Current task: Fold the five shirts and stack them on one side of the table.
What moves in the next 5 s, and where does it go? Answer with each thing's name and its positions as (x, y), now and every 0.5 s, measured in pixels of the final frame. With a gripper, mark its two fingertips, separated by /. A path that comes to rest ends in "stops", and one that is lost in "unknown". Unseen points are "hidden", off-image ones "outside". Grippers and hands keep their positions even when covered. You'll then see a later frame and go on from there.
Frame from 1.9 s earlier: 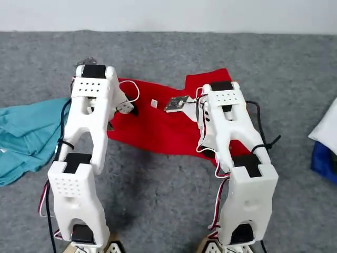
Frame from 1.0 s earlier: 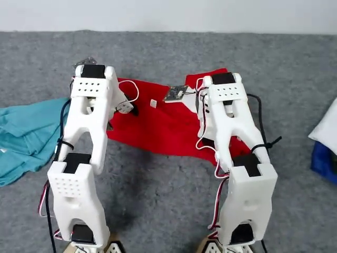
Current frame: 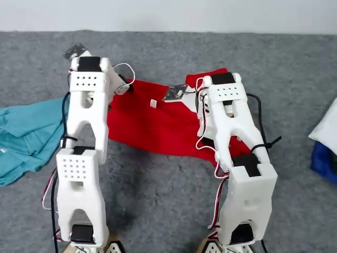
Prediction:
red shirt: (178, 119) (178, 119) (179, 120) (179, 120) (179, 119) (179, 117) (178, 115) (178, 112) stops
left gripper: (133, 92)/(110, 109) (129, 96)/(108, 111) (126, 101)/(106, 112) (122, 103)/(105, 112) (116, 98)/(107, 104) (116, 93)/(107, 99) (120, 88)/(107, 97) (124, 82)/(106, 96) (120, 97)/(100, 109) (113, 125)/(95, 131) (112, 120)/(98, 124)
right gripper: (210, 148)/(224, 143) (211, 143)/(225, 138) (213, 139)/(227, 134) (215, 132)/(228, 127) (219, 120)/(232, 113) (221, 112)/(233, 105) (220, 108)/(232, 101) (220, 104)/(231, 97) (220, 117)/(233, 110) (228, 138)/(242, 133) (231, 144)/(242, 141)

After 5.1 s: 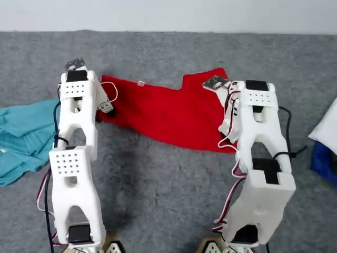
red shirt: (177, 110) (177, 111) (177, 114) (176, 121) (173, 145) (171, 163) (171, 167) (172, 170) stops
left gripper: (112, 117)/(99, 121) (111, 115)/(102, 119) (106, 115)/(101, 117) (100, 127)/(96, 128) (90, 163)/(86, 163) (91, 172)/(81, 172) (108, 152)/(86, 155) (125, 133)/(91, 137) (115, 131)/(94, 135) (106, 129)/(97, 134) (104, 134)/(99, 137)
right gripper: (231, 144)/(241, 142) (232, 144)/(237, 144) (230, 148)/(235, 148) (231, 156)/(236, 155) (238, 179)/(243, 178) (245, 194)/(251, 192) (247, 182)/(256, 180) (249, 170)/(261, 167) stops

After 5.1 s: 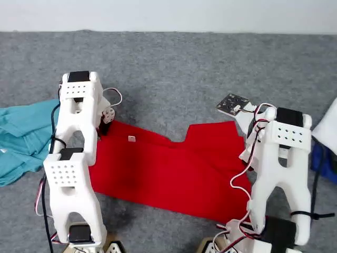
left gripper: (104, 134)/(100, 138) (104, 123)/(100, 126) (111, 114)/(102, 119) (133, 107)/(107, 123) (110, 93)/(85, 113) (109, 96)/(83, 116) (109, 96)/(83, 116) (111, 100)/(85, 120) (114, 105)/(88, 125) stops
right gripper: (249, 170)/(261, 167) (249, 170)/(261, 167) (249, 168)/(261, 164) (246, 157)/(259, 151) (236, 146)/(249, 138) (234, 146)/(247, 138) (234, 150)/(245, 143) (235, 148)/(242, 143) (237, 141)/(241, 138) (234, 136)/(240, 132) (224, 141)/(236, 134)

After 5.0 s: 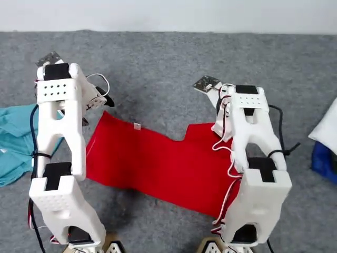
red shirt: (170, 167) (170, 167) (170, 167) (169, 168) (167, 169) (166, 170) (166, 171) (165, 171) (164, 170) (161, 169) (169, 172)
left gripper: (114, 106)/(88, 125) (114, 106)/(88, 125) (114, 106)/(88, 125) (114, 106)/(88, 125) (114, 109)/(88, 128) (115, 115)/(89, 133) (114, 127)/(88, 138) (110, 145)/(86, 145) (103, 154)/(86, 148) (94, 150)/(90, 148) (120, 150)/(116, 148)
right gripper: (224, 141)/(236, 134) (223, 138)/(231, 133) (221, 137)/(225, 135) (212, 142)/(216, 139) (206, 159)/(211, 157) (202, 182)/(208, 179) (216, 178)/(227, 174) (253, 170)/(263, 165) (275, 166)/(285, 159) (275, 166)/(285, 159) (293, 174)/(303, 167)

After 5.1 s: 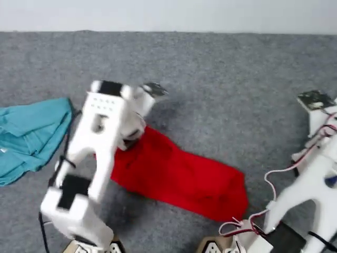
red shirt: (171, 172) (179, 177) (188, 182) (197, 187) (197, 187) (197, 187) (199, 180) (199, 180) (200, 179) (200, 179) (202, 174)
left gripper: (126, 150)/(122, 148) (160, 164)/(153, 160) (194, 179)/(184, 172) (227, 193)/(215, 184) (169, 121)/(142, 119) (147, 133)/(134, 132) (148, 135)/(137, 133) stops
right gripper: (297, 176)/(308, 169) (297, 178)/(308, 172) (298, 181)/(308, 175) (298, 184)/(309, 178) (229, 163)/(242, 159) (222, 182)/(234, 177) (230, 171)/(241, 167) (228, 180)/(240, 175) (227, 190)/(240, 184) (226, 197)/(237, 193) (228, 184)/(234, 182)

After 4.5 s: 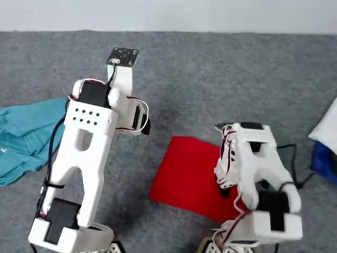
red shirt: (200, 179) (202, 174) (245, 134) (307, 109) (330, 115) (330, 126) (331, 132) stops
teal shirt: (27, 137) (27, 137) (27, 137) (27, 137) (27, 137) (27, 137) (27, 137) (27, 137) (27, 137) (31, 137) (53, 142)
left gripper: (148, 135)/(137, 133) (148, 135)/(137, 133) (147, 142)/(137, 139) (146, 147)/(136, 143) (144, 146)/(134, 143) (141, 145)/(131, 142) (110, 128)/(96, 130) (61, 121)/(38, 132) (39, 128)/(21, 138) (65, 128)/(60, 130) (130, 163)/(125, 161)
right gripper: (226, 197)/(237, 193) (228, 184)/(234, 182) (268, 143)/(273, 141) outside outside outside outside (304, 121)/(314, 120) (280, 137)/(293, 135) (277, 145)/(290, 142) (277, 145)/(290, 142)

